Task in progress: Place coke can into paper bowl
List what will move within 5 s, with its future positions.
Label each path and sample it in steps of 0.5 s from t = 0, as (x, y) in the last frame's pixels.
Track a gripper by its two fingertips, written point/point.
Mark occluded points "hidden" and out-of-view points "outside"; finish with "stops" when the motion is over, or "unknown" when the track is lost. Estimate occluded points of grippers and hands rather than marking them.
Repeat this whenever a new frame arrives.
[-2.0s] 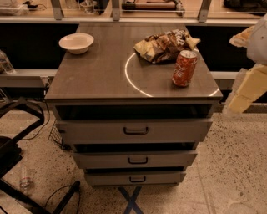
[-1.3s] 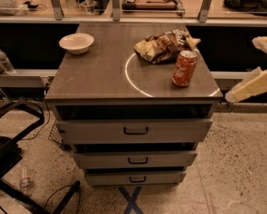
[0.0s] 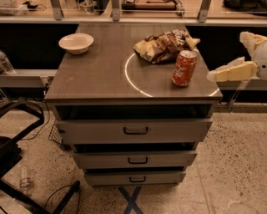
red coke can: (184, 69) (184, 69) (184, 69) (184, 69) (183, 68) (182, 68) (182, 68) (180, 66) (179, 66) (174, 58) (164, 34)
robot gripper: (208, 76)/(241, 36) (194, 79)/(224, 41) (183, 82)/(209, 46) (173, 83)/(196, 50) (170, 79)/(191, 48) (169, 74)/(189, 46) (168, 69)/(186, 47) (168, 64)/(179, 50) (166, 63)/(176, 51) (162, 55)/(171, 43) (151, 30)/(161, 19)

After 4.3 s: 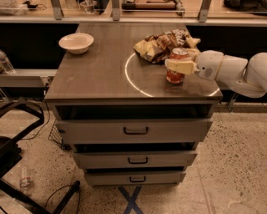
red coke can: (177, 66) (168, 42) (153, 20) (130, 8) (108, 5) (105, 5) (96, 8) (88, 11) (81, 15) (78, 21) (76, 27)
robot gripper: (166, 64)/(175, 51) (155, 38)/(165, 27) (139, 13)/(150, 3) (116, 1)/(127, 0) (95, 0)/(105, 0) (91, 0)/(102, 0) (82, 2)/(93, 0) (73, 4)/(84, 0) (67, 9)/(78, 1) (63, 16)/(74, 8) (62, 22)/(73, 14)

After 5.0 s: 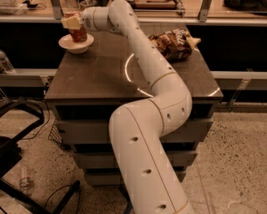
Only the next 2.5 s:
red coke can: (76, 27) (74, 29) (72, 29) (73, 33) (74, 37) (75, 40)
robot gripper: (62, 22)/(73, 14) (60, 23)/(70, 15) (58, 24)/(69, 16) (55, 26)/(70, 17) (51, 28)/(70, 19) (49, 30)/(71, 20)

